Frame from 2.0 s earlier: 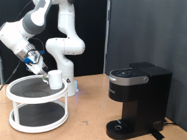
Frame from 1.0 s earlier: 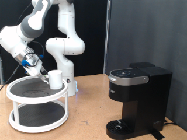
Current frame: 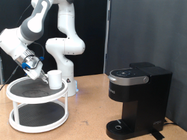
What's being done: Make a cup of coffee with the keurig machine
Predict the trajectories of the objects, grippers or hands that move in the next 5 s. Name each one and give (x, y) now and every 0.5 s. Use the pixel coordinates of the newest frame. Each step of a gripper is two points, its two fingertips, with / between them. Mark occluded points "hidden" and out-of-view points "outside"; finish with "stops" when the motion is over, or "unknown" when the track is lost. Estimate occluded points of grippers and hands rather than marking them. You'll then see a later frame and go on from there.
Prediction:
white mug: (54, 80) (55, 77) (55, 72) (59, 72) (70, 77) (77, 82) (83, 92) (91, 102) (99, 109) (109, 113) (115, 115)
gripper: (46, 78)/(45, 79) (46, 78)/(46, 78) (45, 70)/(45, 70) (50, 70)/(50, 71) (60, 75)/(60, 75) (69, 80)/(69, 80) (73, 88)/(73, 88) (82, 98)/(82, 98) (90, 105)/(90, 105) (100, 109)/(100, 109) (106, 111)/(106, 111)

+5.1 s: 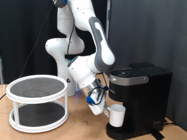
white mug: (116, 115) (117, 117) (116, 120) stops
gripper: (107, 111)/(107, 111) (108, 113)/(108, 113) (108, 111)/(107, 115) (101, 106)/(100, 114) (98, 101)/(98, 110) (97, 91)/(97, 98) (96, 83)/(97, 90) (100, 71)/(102, 77) (101, 57)/(102, 61) (100, 49)/(102, 53) (103, 47)/(106, 49)

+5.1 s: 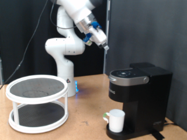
gripper: (102, 48)/(106, 49) (101, 48)/(108, 49) (107, 43)/(116, 44) (113, 41)/(123, 44) (117, 46)/(129, 49) (119, 54)/(129, 58) (121, 62)/(124, 63) (121, 67)/(121, 67) (122, 71)/(122, 71) stops

